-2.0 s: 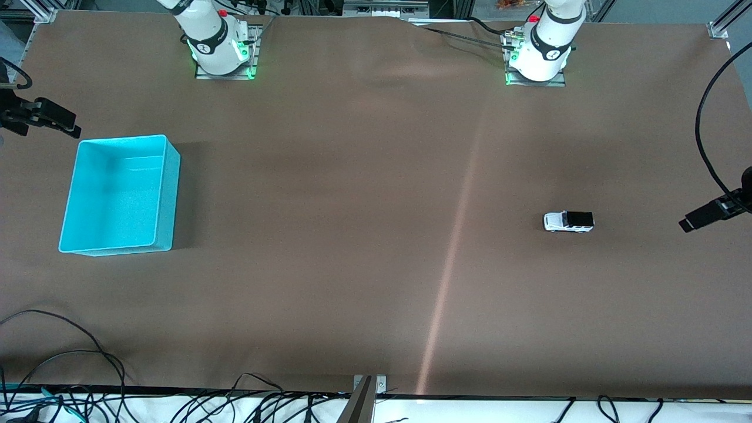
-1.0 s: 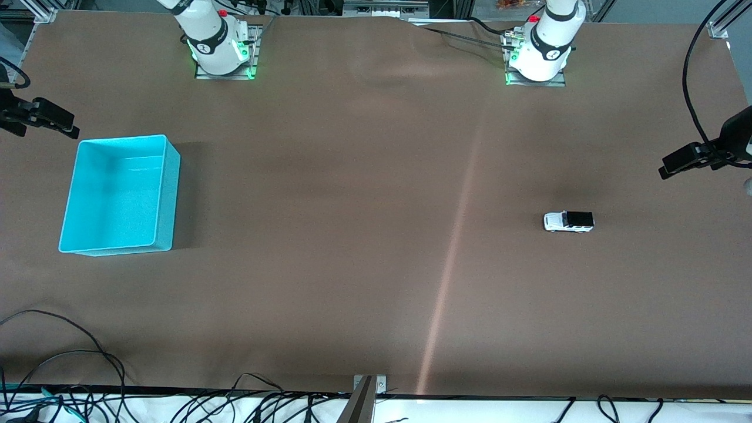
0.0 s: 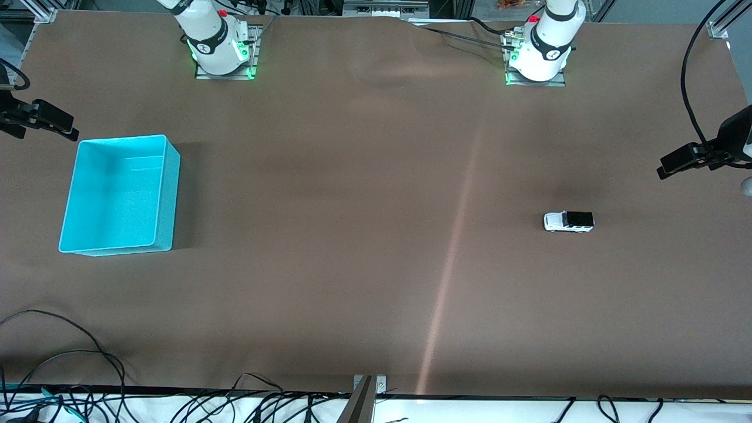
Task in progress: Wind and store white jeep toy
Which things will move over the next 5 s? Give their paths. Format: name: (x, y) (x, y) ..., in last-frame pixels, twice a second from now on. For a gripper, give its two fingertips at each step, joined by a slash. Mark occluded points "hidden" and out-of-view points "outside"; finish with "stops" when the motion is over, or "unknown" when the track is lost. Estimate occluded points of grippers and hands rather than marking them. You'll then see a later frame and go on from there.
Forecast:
white toy jeep with black roof: (569, 221) (569, 221) (569, 221) (569, 221) (569, 221) (569, 221) (569, 221) (569, 222) (570, 224) (551, 224) (535, 223)
robot's left gripper: (661, 174)/(707, 166) (660, 174)/(706, 166) (660, 174)/(707, 166) (654, 181)/(698, 170) (609, 208)/(636, 178) (594, 233)/(598, 198) (582, 235)/(580, 203) (577, 239)/(573, 209) (575, 232)/(573, 216) (565, 234)/(563, 218) (516, 222)/(515, 206)

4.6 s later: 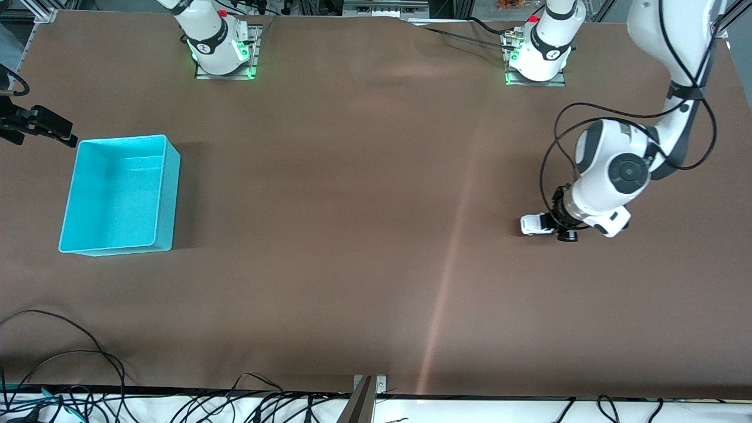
white toy jeep with black roof: (545, 224) (532, 222) (520, 220) (526, 220) (544, 221) (562, 223) (579, 223) (582, 223) (562, 221) (528, 218) (491, 215)
robot's left gripper: (553, 233)/(551, 216) (511, 222)/(510, 205) (514, 224)/(512, 208) (531, 227)/(529, 211) (550, 229)/(548, 213) (568, 230)/(567, 214) (585, 232)/(584, 216) (594, 239)/(593, 212) (631, 231)/(634, 199) (645, 233)/(659, 201) (650, 229)/(685, 206)

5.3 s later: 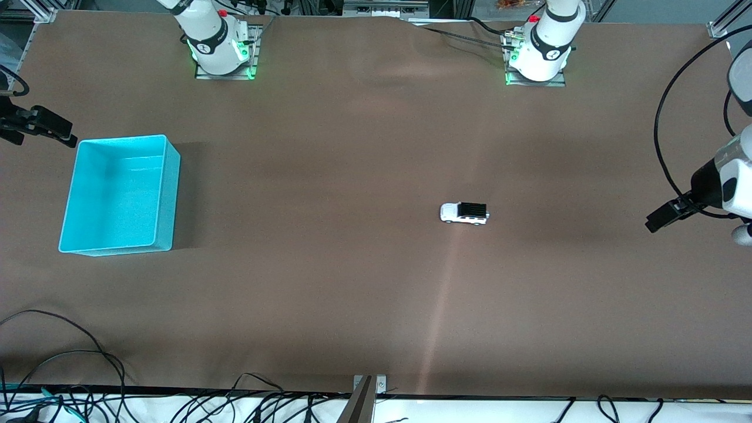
white toy jeep with black roof: (464, 213) (412, 209) (361, 205) (321, 202) (297, 200) stops
robot's left gripper: (650, 227)/(689, 210) (663, 219)/(703, 209) (657, 211)/(699, 204) (657, 201)/(702, 198) (656, 185)/(701, 182) (645, 181)/(692, 179) (647, 180)/(694, 176) (635, 167)/(681, 165) stops
robot's right gripper: (23, 140)/(73, 143) (23, 140)/(73, 143) (23, 140)/(73, 143) (23, 140)/(72, 143) (24, 140)/(72, 143) (27, 141)/(76, 143) (35, 142)/(83, 144) (55, 153)/(101, 154) (106, 168)/(147, 169) (159, 183)/(194, 188) (189, 184)/(213, 203)

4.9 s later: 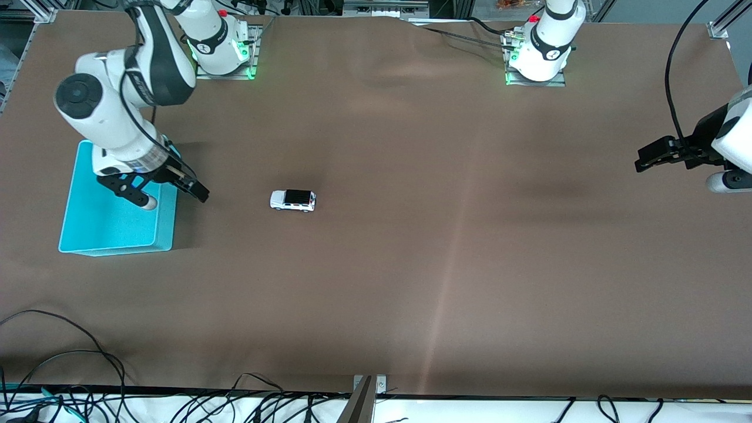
white toy jeep with black roof: (293, 200) (293, 200) (293, 200) (293, 200) (293, 200) (293, 200) (294, 198) (275, 198) (252, 197) (211, 185) (169, 174)
robot's right gripper: (176, 183)/(203, 199) (226, 178)/(241, 203) (260, 176)/(265, 205) (281, 179)/(277, 208) (290, 179)/(287, 208) (298, 180)/(296, 208) (300, 190)/(299, 207) (289, 196)/(289, 211) (257, 190)/(260, 207) (219, 181)/(227, 197) (171, 166)/(183, 179)

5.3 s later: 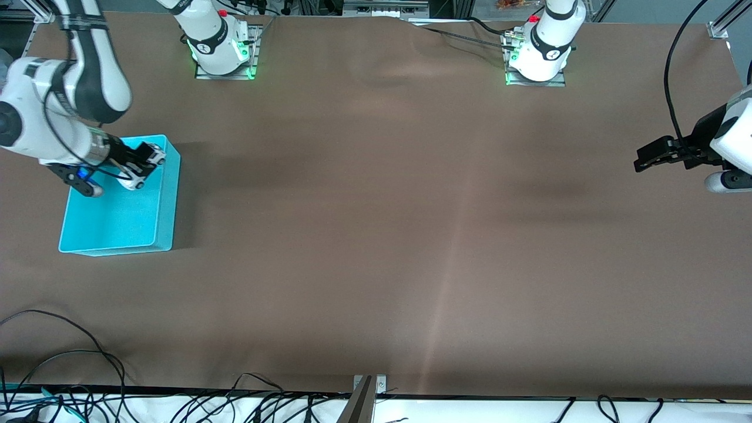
white toy jeep with black roof: (141, 166) (115, 169) (119, 184) (125, 188) (128, 189) stops
robot's right gripper: (137, 156)/(151, 167) (111, 162)/(126, 170) (115, 176)/(129, 183) (120, 179)/(134, 187) (120, 179)/(134, 187) (110, 172)/(135, 187) (105, 173)/(131, 188) (82, 166)/(109, 182) (49, 136)/(81, 153) (39, 119)/(78, 132) (51, 127)/(96, 132)

